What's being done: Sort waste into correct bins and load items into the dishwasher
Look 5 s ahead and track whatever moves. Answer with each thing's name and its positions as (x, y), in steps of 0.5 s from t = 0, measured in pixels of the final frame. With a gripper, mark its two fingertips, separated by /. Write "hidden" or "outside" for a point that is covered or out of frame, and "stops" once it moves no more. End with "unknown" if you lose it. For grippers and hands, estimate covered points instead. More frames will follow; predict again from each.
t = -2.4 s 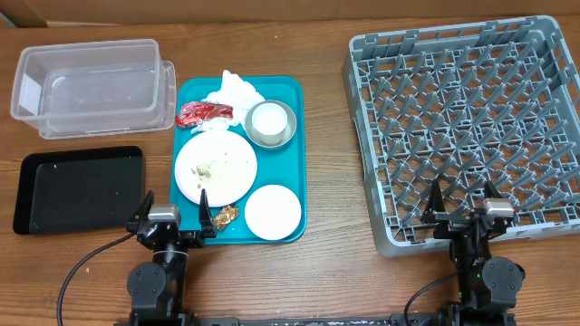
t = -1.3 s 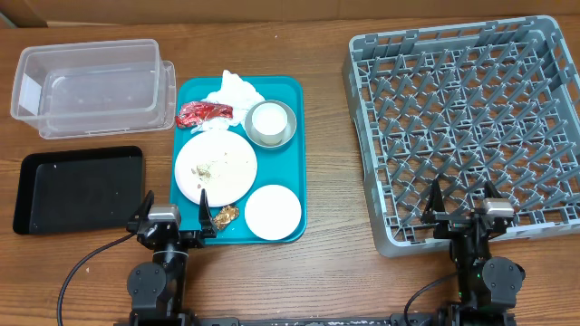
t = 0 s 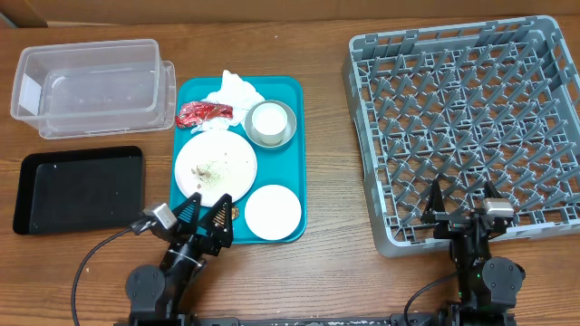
robot's left gripper: (201, 194)/(228, 195) (220, 190)/(239, 213) (219, 186)/(251, 189) (199, 211)/(236, 188) (186, 241)/(222, 210) (196, 232)/(228, 210) (199, 229)/(231, 213) (211, 222)/(240, 212) (206, 224)/(242, 212) (206, 227)/(241, 216) (211, 232)/(234, 225)

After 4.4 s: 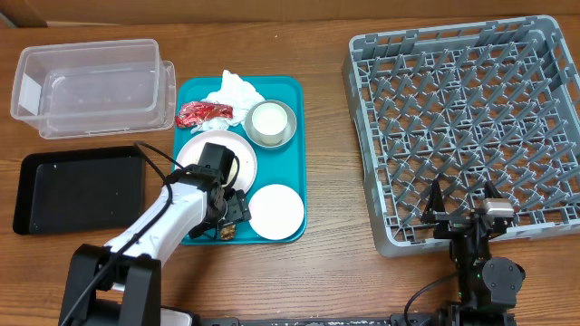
brown food scrap: (227, 227) (225, 226) (225, 226) (225, 226) (223, 224) (220, 220) (162, 208) (104, 196) (83, 191) (71, 187) (69, 187)
robot's left gripper: (206, 227)/(241, 215) (209, 230)/(236, 222) (213, 218)/(234, 211) (213, 233)/(236, 223) (219, 229)/(232, 223) (215, 223)/(225, 218) (137, 172)/(149, 161) (74, 190)/(84, 173) (77, 201)/(100, 159) (192, 153)/(224, 140) (229, 151)/(257, 146)

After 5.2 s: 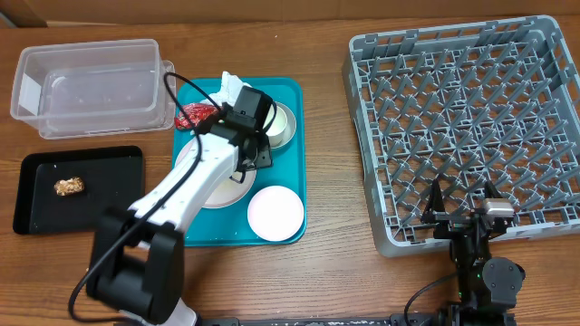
large white plate: (216, 168) (216, 168) (214, 170) (214, 170) (210, 169) (206, 172) (199, 182) (194, 174) (157, 173) (121, 173) (96, 170)
rice grains: (214, 168) (214, 168) (212, 169) (212, 169) (209, 169) (205, 171) (197, 178) (192, 170) (155, 176) (118, 181) (93, 189)
white cup: (269, 123) (271, 123) (280, 123) stops
robot's left gripper: (235, 163)/(261, 158) (240, 174)/(265, 170) (246, 176)/(271, 173) (245, 175)/(264, 174) (237, 178)/(253, 175) (239, 178)/(249, 177) (240, 180)/(240, 180) (235, 164)/(235, 164) (199, 125)/(200, 124) (136, 130)/(136, 130) (113, 132)/(113, 132)

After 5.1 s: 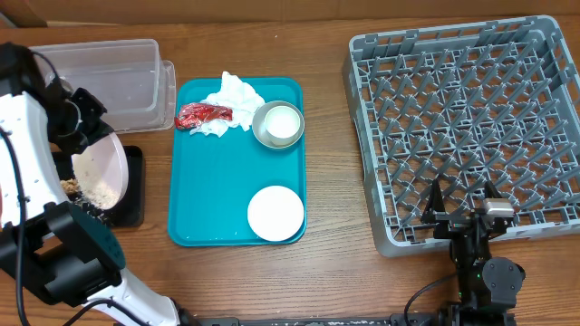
large white plate: (100, 169) (96, 160) (84, 155) (73, 150) (71, 147) (77, 144) (102, 141) (128, 138) (154, 138) (186, 152) (218, 167)
robot's left gripper: (111, 130)/(112, 130) (97, 119)/(97, 118) (70, 124)/(70, 123) (44, 119)/(44, 119) (35, 125)/(35, 125) (40, 127)/(40, 127) (41, 125)/(41, 125) (46, 115)/(46, 115) (184, 123)/(184, 123) (255, 154)/(255, 154) (257, 155)/(257, 154)

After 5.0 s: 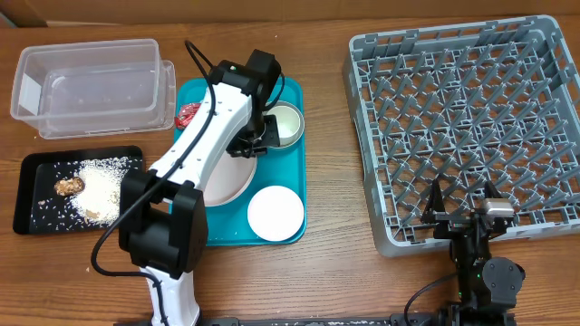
red wrapper: (203, 114) (203, 114) hidden (203, 114) (203, 114) (205, 114) hidden hidden (119, 70) (121, 77) (122, 85)
robot's left gripper: (257, 154)/(257, 154) (254, 158)/(267, 156) (227, 104)/(258, 93) (218, 108)/(244, 85) (212, 119)/(231, 94) (216, 113)/(220, 107) (221, 97)/(221, 97) (150, 37)/(150, 37) (91, 83)/(102, 59) (174, 68)/(184, 44) (222, 92)/(251, 66)

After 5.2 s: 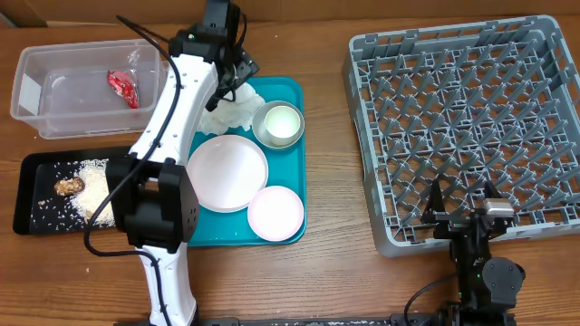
crumpled white napkin: (229, 105) (229, 105) (229, 105) (229, 103) (197, 79) (145, 41) (127, 89) (127, 93) stops
robot's left gripper: (212, 98)/(241, 73) (208, 110)/(235, 84) (211, 118)/(238, 94) (224, 121)/(226, 120) (216, 65)/(216, 64) (123, 52)/(123, 52) (73, 87)/(99, 50) (53, 99)/(70, 53) (7, 130)/(19, 78) stops
robot's right gripper: (429, 181)/(477, 181) (429, 181)/(477, 181) (429, 181)/(477, 181) (429, 181)/(477, 181) (429, 181)/(477, 181) (429, 181)/(477, 181) (429, 181)/(477, 181) (429, 181)/(477, 181) (429, 181)/(477, 181) (404, 203)/(438, 172) (422, 216)/(425, 182)

